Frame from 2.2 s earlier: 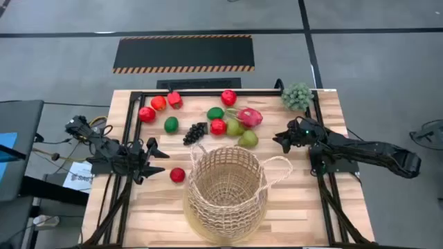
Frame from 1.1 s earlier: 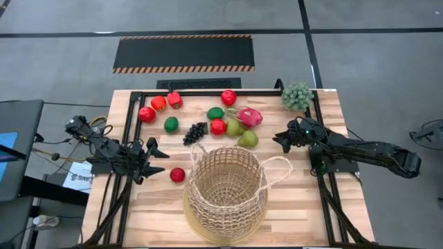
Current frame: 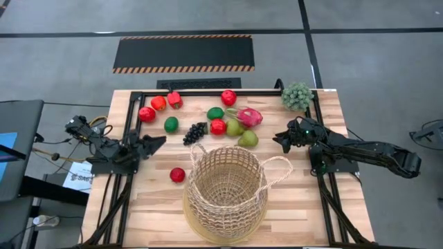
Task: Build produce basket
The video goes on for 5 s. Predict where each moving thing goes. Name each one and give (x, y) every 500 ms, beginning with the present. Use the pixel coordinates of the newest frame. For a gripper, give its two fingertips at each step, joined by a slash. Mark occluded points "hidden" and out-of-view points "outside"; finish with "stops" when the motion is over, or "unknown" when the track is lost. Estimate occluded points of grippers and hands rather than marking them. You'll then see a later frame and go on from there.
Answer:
robot's left gripper: (167, 137)/(167, 140) (164, 133)/(166, 136) (165, 134)/(165, 136) (154, 119)/(153, 120) (133, 90)/(143, 94) (157, 105)/(160, 114) (161, 100)/(173, 105) (145, 97)/(158, 101) (143, 101)/(156, 104) (140, 102)/(154, 103) (151, 108)/(164, 106)
robot's right gripper: (272, 139)/(275, 136) (272, 136)/(275, 135) (272, 136)/(276, 136) (269, 117)/(268, 115) (269, 112)/(272, 106) (268, 111)/(271, 105) (269, 110)/(272, 104) (267, 111)/(270, 105) (262, 113)/(267, 107) stops

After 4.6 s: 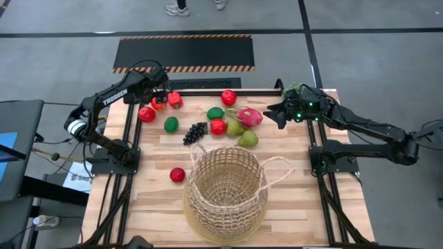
red pomegranate: (147, 114) (147, 114) (147, 114) (147, 114) (147, 114) (147, 114) (147, 115) (147, 115) (157, 109) (169, 103) (180, 96)
robot's left gripper: (140, 102)/(155, 101) (157, 109)/(169, 107) (157, 112)/(170, 112) (136, 120)/(151, 115) (137, 115)/(149, 106) (136, 115)/(148, 106) (141, 119)/(151, 109) (141, 118)/(150, 110) (146, 120)/(154, 114) (157, 117)/(165, 110) (176, 98)/(178, 94)

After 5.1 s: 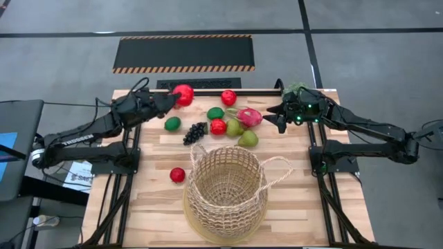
red pomegranate: (183, 95) (210, 124) (226, 148) (224, 169) (225, 173) (219, 177) (214, 186) (212, 188) (207, 188) stops
robot's left gripper: (180, 99)/(181, 95) (207, 124)/(207, 126) (221, 142)/(225, 151) (222, 161)/(223, 173) (225, 168)/(225, 179) (224, 169)/(224, 184) (216, 157)/(216, 173) (191, 137)/(193, 156) (169, 153)/(173, 168) (184, 115)/(189, 129) (155, 91)/(171, 95)

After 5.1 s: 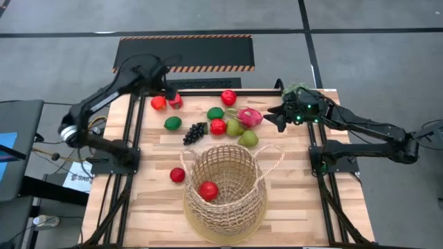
orange-red tomato: (159, 103) (159, 103) (159, 103) (160, 104) (160, 104) (166, 100) (187, 116) (218, 144) (224, 176) (226, 198) (221, 203)
robot's left gripper: (153, 89)/(169, 93) (152, 93)/(165, 100) (151, 99)/(163, 106) (153, 102)/(164, 109) (154, 104)/(161, 109) (155, 104)/(163, 108) (181, 97)/(185, 100) (216, 141)/(218, 150) (220, 168)/(221, 180) (225, 189)/(223, 201) (222, 182)/(219, 201)

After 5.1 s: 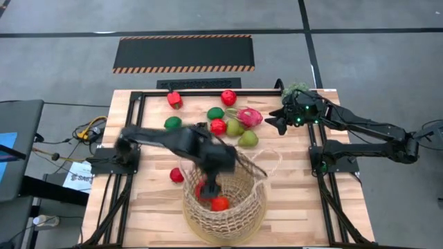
red bell pepper: (174, 100) hidden (174, 100) (175, 100) (176, 100) (180, 98) (195, 93) (218, 105) (227, 160) (229, 187) (231, 193)
robot's left gripper: (222, 169)/(221, 188) (184, 84)/(197, 98) (173, 77)/(182, 90) (171, 89)/(177, 100) (170, 95)/(176, 106) (172, 97)/(177, 104) (183, 74)/(191, 81) (213, 102)/(217, 113) (228, 160)/(231, 173) (224, 181)/(227, 193) (226, 183)/(231, 198)

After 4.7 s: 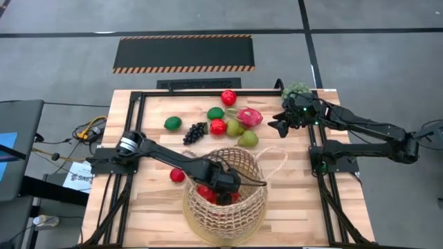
orange-red tomato: (216, 201) (214, 213) (213, 221) stops
robot's left gripper: (224, 184)/(228, 196) (229, 183)/(234, 200) (238, 125)/(242, 146) (216, 83)/(223, 98) (216, 86)/(221, 99) (214, 92)/(218, 106) (214, 99)/(218, 113) (214, 100)/(218, 114) (204, 93)/(209, 106) (194, 110)/(198, 123) (203, 102)/(206, 117)

